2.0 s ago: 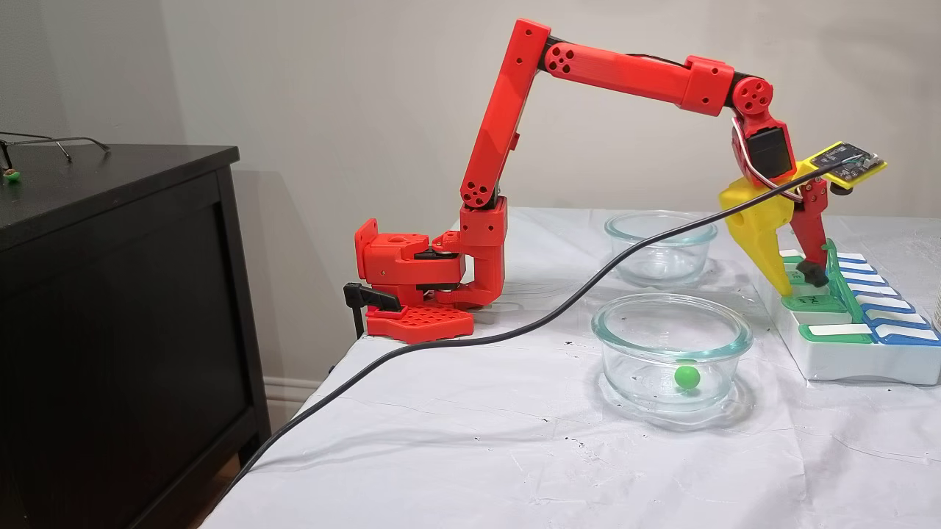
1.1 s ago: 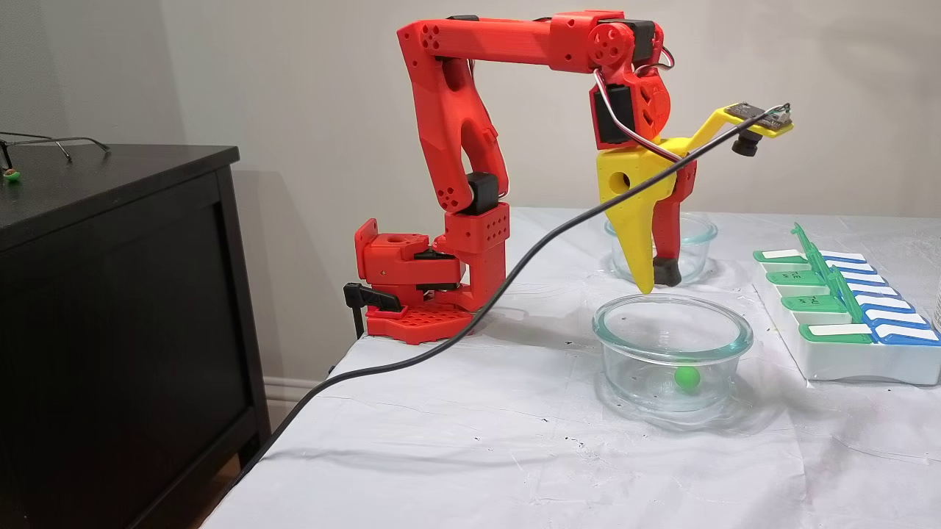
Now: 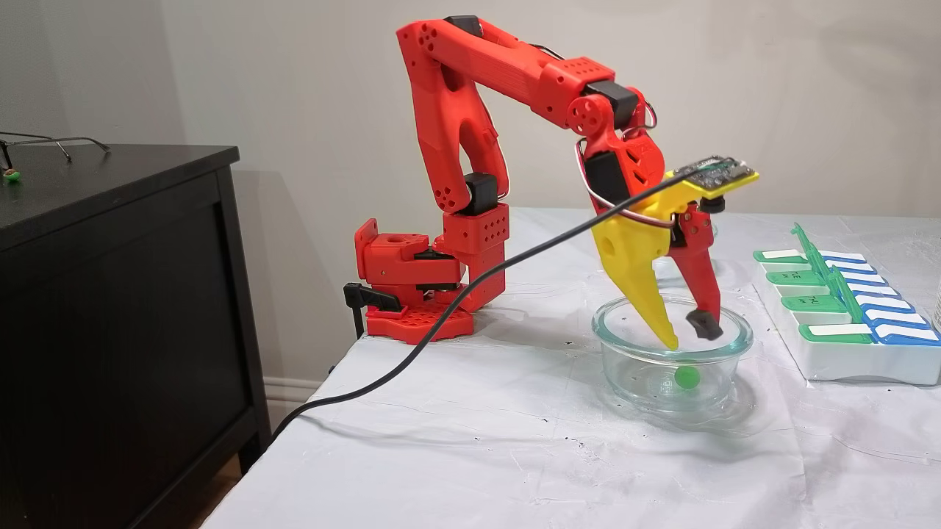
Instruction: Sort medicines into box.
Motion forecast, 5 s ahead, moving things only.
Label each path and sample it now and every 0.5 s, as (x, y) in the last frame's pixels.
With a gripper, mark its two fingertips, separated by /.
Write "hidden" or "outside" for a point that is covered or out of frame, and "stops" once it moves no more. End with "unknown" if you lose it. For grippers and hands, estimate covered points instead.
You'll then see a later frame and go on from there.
small green ball: (687, 378) (687, 378) (690, 378) (691, 376) (691, 376) (691, 376) (691, 376) (690, 376) (687, 376) (703, 337) (724, 289)
yellow and red gripper: (673, 348)/(710, 336) (666, 382)/(697, 369) (682, 392)/(715, 379) (682, 392)/(715, 379) (681, 392)/(713, 379) (681, 391)/(713, 379) (680, 391)/(712, 380) (677, 390)/(708, 381) (673, 388)/(700, 381) (689, 351)/(715, 341) (710, 306)/(737, 291)

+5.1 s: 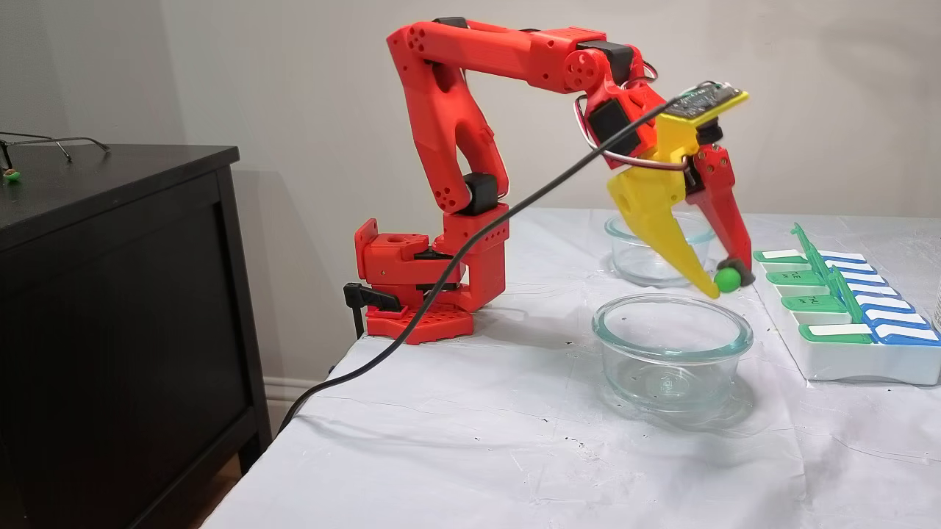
small green ball: (728, 279) (784, 240) (793, 263) (806, 275) (798, 307) (808, 313) (795, 299) (803, 292) (807, 304) (804, 308) (811, 302)
yellow and red gripper: (715, 297)/(741, 281) (773, 257)/(797, 238) (784, 281)/(804, 262) (798, 292)/(818, 273) (791, 325)/(810, 306) (800, 331)/(819, 312) (787, 314)/(806, 297) (795, 309)/(815, 289) (800, 322)/(819, 302) (795, 325)/(815, 307) (803, 318)/(823, 300)

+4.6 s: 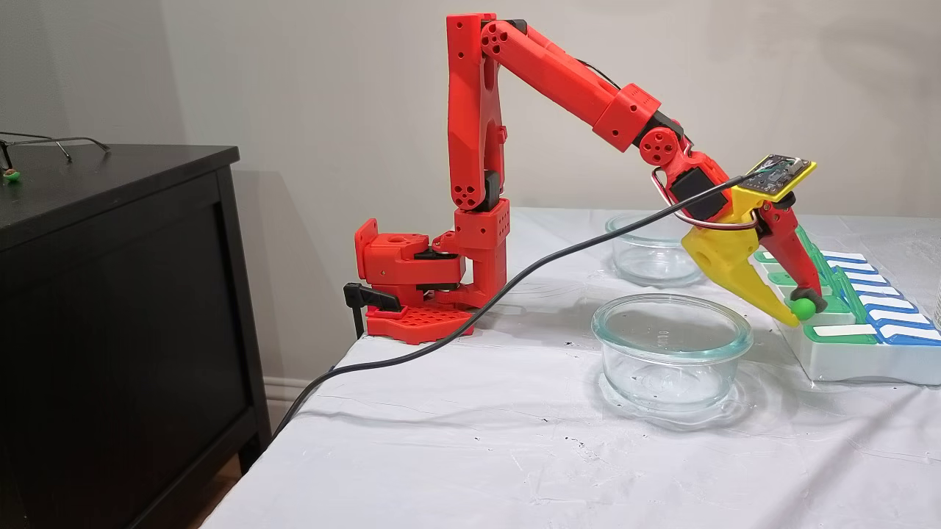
small green ball: (803, 309) (813, 300) (824, 292) (830, 284) (820, 281) (809, 277) (805, 281) (800, 293) (811, 292) (817, 299) hidden
yellow and red gripper: (794, 325)/(815, 307) (805, 317)/(825, 299) (816, 309)/(836, 290) (823, 302)/(842, 283) (812, 298)/(831, 278) (802, 293)/(821, 274) (797, 298)/(816, 278) (792, 310)/(810, 290) (804, 309)/(822, 289) (810, 317)/(828, 297) (805, 306)/(820, 291)

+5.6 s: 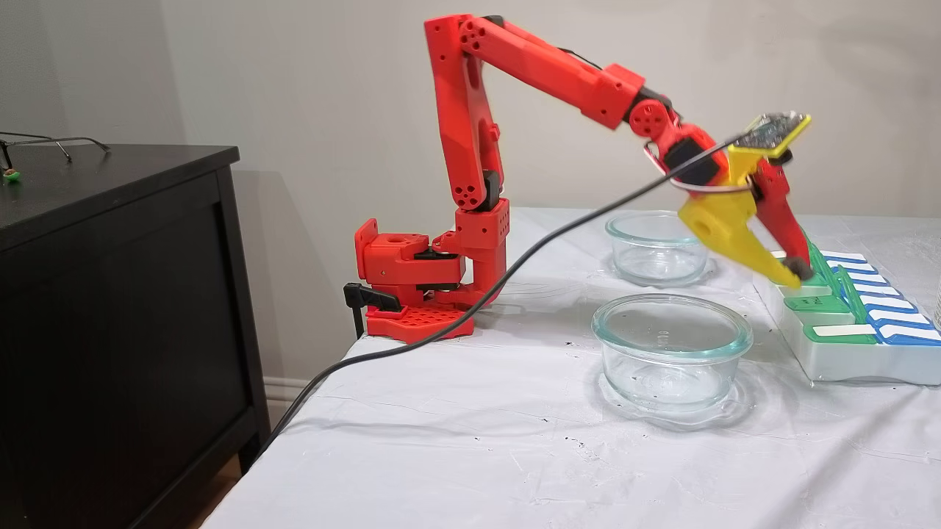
yellow and red gripper: (797, 287)/(806, 278) (799, 205)/(808, 197) (823, 199)/(832, 192) (809, 224)/(817, 219) (793, 250)/(803, 245) (787, 262)/(798, 257) (800, 259)/(810, 254) (819, 251)/(828, 246) (838, 244)/(847, 238) (841, 240)/(851, 235) (827, 245)/(837, 240)

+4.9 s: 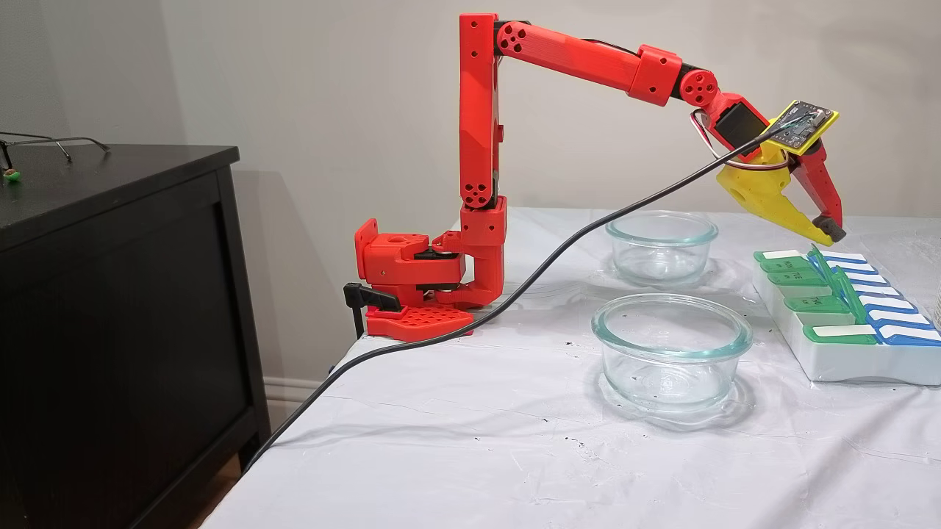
yellow and red gripper: (829, 244)/(840, 238) (819, 251)/(829, 245) (806, 282)/(816, 278) (797, 287)/(807, 284) (809, 289)/(819, 285) (848, 248)/(859, 241) (844, 262)/(854, 254) (854, 264)/(864, 257) (839, 289)/(849, 281) (823, 313)/(834, 306) (825, 314)/(835, 307)

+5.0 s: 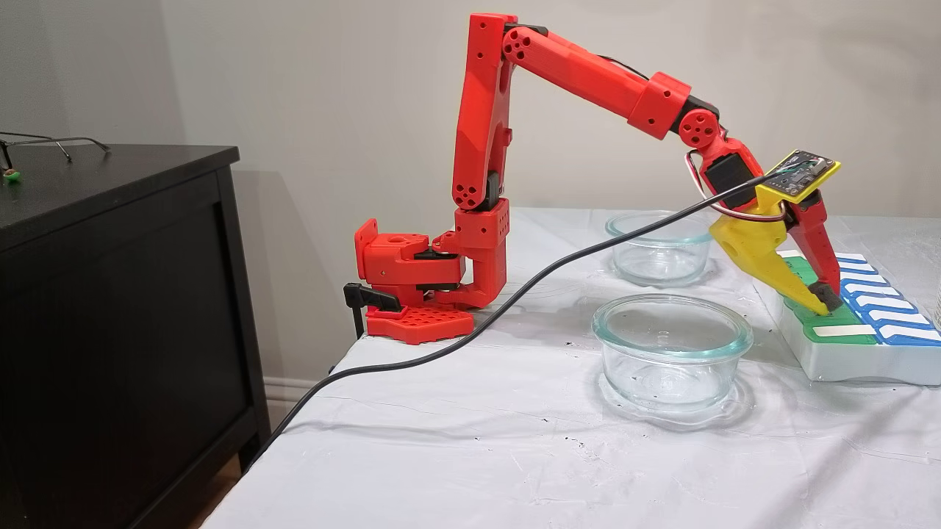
yellow and red gripper: (825, 314)/(835, 307) (829, 314)/(840, 309) (818, 316)/(829, 312) (810, 316)/(820, 312) (703, 306)/(713, 301) (607, 302)/(618, 296) (578, 312)/(588, 308) stops

